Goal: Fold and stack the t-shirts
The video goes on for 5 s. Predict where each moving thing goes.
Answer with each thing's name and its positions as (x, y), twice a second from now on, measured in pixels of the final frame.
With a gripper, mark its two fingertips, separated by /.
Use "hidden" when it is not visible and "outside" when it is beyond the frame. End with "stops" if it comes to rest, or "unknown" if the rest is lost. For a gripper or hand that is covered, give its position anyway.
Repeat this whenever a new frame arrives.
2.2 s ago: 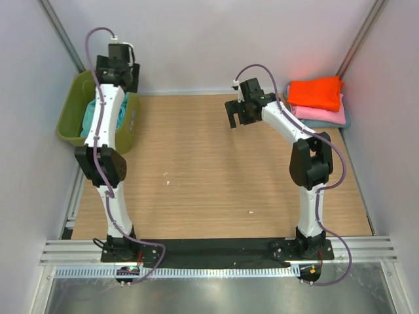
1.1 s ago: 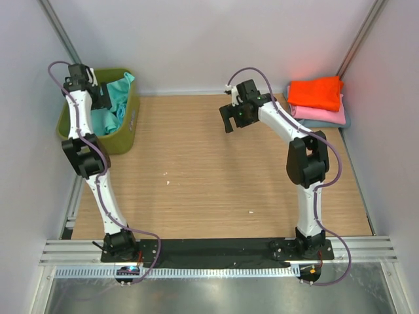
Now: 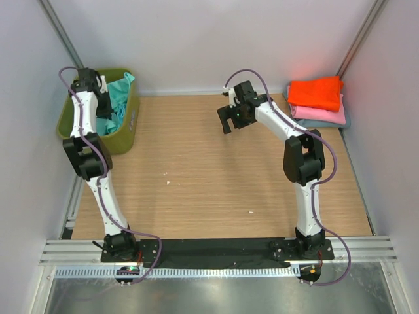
teal t-shirt: (108, 110) (122, 107) (146, 115) (182, 125) (218, 133) (237, 149) (201, 148) (198, 149) (198, 149) (198, 149) (212, 143)
robot's left gripper: (111, 118)/(111, 118) (108, 81)/(108, 81) (165, 74)/(165, 74) (208, 94)/(208, 94) (237, 91)/(237, 91) (220, 81)/(220, 81) (156, 108)/(169, 117) (162, 121)/(176, 129) (161, 126)/(175, 134) (160, 127)/(174, 135) (159, 120)/(173, 129)
robot's right gripper: (225, 133)/(242, 126) (233, 122)/(251, 112) (244, 95)/(266, 84) (253, 99)/(276, 89) (270, 95)/(295, 87) (276, 98)/(302, 91) (270, 130)/(292, 119) (250, 149)/(265, 143) (243, 135)/(254, 130) (242, 137)/(243, 136) (246, 118)/(246, 118)

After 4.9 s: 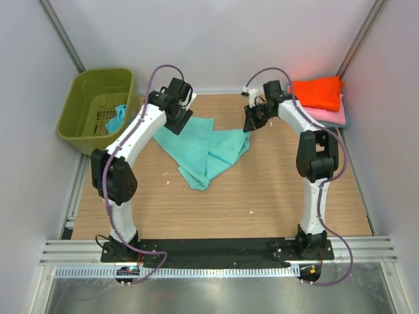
teal t-shirt: (202, 148) (259, 116) (249, 128) (220, 140) (230, 151) (230, 151) (230, 151) (230, 151) (231, 151) (236, 149) (244, 141)
robot's left gripper: (160, 122)/(174, 131) (155, 112)/(169, 121) (152, 107)/(167, 116) (153, 110)/(168, 118) (160, 120)/(174, 128) (158, 120)/(172, 128) (157, 120)/(171, 128) (157, 120)/(171, 128) (157, 120)/(171, 129) (160, 120)/(174, 128) (175, 127)/(186, 132)
robot's right gripper: (245, 130)/(245, 130) (250, 62)/(250, 62) (240, 66)/(240, 66) (265, 69)/(265, 69) (269, 131)/(279, 123) (254, 167)/(257, 162) (248, 169)/(251, 163) (248, 168)/(250, 164) (250, 165)/(250, 164) (255, 121)/(255, 121) (291, 76)/(291, 76)

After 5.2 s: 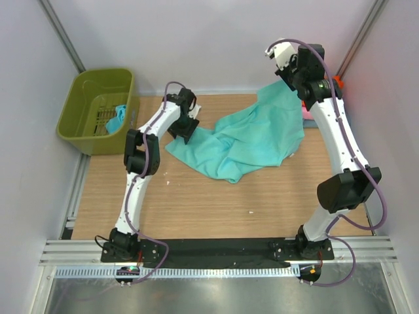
teal t-shirt: (247, 137) (244, 139) (239, 145) (242, 151) (243, 153) (244, 154) (244, 154) (244, 154) (241, 150) (227, 111) (234, 102)
robot's left gripper: (176, 138)/(186, 143) (181, 146)/(181, 146) (168, 172)/(169, 172) (178, 139)/(188, 142) (193, 125)/(203, 126) (204, 118)/(213, 119) (210, 123)/(218, 123) (215, 124)/(219, 124) (215, 123)/(215, 123) (176, 57)/(176, 57) (149, 73)/(149, 73)
robot's right gripper: (292, 74)/(292, 74) (291, 73)/(291, 73) (302, 70)/(302, 70) (301, 71)/(301, 71) (292, 75)/(292, 75) (286, 84)/(286, 84) (287, 84)/(287, 84) (286, 85)/(286, 85) (288, 84)/(288, 84) (309, 65)/(309, 65) (358, 59)/(358, 59)

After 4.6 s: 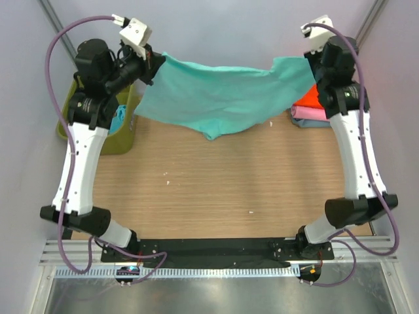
teal t-shirt: (223, 96) (238, 105) (237, 140) (233, 132) (233, 122) (233, 151) (233, 180) (231, 164) (227, 154) stops
robot's left gripper: (164, 57)/(164, 57) (132, 67)/(132, 67) (122, 75)/(122, 75) (136, 82)/(136, 82) (115, 82)/(115, 82) (112, 82)/(112, 82) (160, 128)/(160, 128) (170, 121)/(170, 121) (165, 109)/(165, 109) (165, 104)/(165, 104) (164, 111)/(164, 111)
robot's right gripper: (326, 58)/(326, 58) (376, 57)/(376, 57) (374, 55)/(374, 55) (349, 51)/(349, 51) (387, 65)/(387, 65) (400, 57)/(400, 57) (295, 94)/(295, 94) (275, 94)/(275, 94) (273, 98)/(273, 98) (276, 93)/(276, 93) (279, 98)/(279, 98)

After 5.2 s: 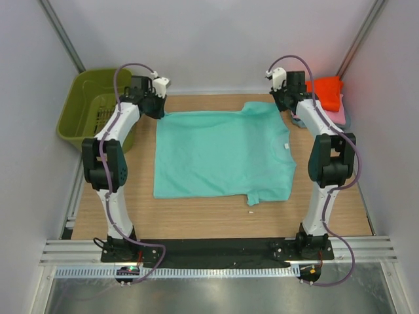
teal t-shirt: (225, 153) (224, 158) (224, 164) (224, 165) (224, 166) (224, 166) (224, 166) (224, 166) (223, 164) (223, 155) (223, 143)
robot's left gripper: (164, 115)/(164, 115) (161, 122)/(161, 122) (161, 137)/(161, 137) (161, 146)/(161, 146) (160, 153)/(163, 154) (160, 135)/(167, 137) (168, 160)/(173, 161) (163, 163)/(167, 165) (165, 154)/(168, 155) (165, 138)/(169, 139) (165, 122)/(170, 124)
robot's right gripper: (279, 104)/(279, 104) (282, 112)/(282, 112) (276, 133)/(276, 133) (274, 142)/(274, 142) (273, 151)/(273, 151) (263, 130)/(269, 127) (256, 135)/(261, 132) (255, 132)/(259, 130) (258, 136)/(262, 133) (261, 131)/(266, 128) (264, 119)/(270, 116)

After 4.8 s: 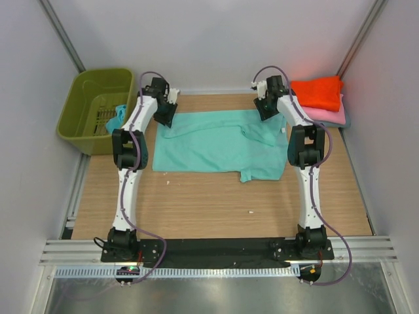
robot's left gripper: (166, 125)/(171, 126) (158, 103)/(178, 109) (164, 143)/(181, 144) (163, 150)/(180, 151) (162, 153)/(179, 154) (162, 153)/(179, 154) (162, 153)/(179, 154) (163, 153)/(180, 154) (164, 154)/(181, 156) stops
robot's right gripper: (263, 120)/(268, 117) (273, 119)/(280, 115) (276, 177)/(281, 170) (266, 186)/(270, 178) (265, 180)/(269, 172) (267, 181)/(268, 178) (264, 149)/(265, 148) (268, 142)/(272, 136) (261, 167)/(263, 163) (261, 167)/(263, 163) (261, 163)/(263, 159)

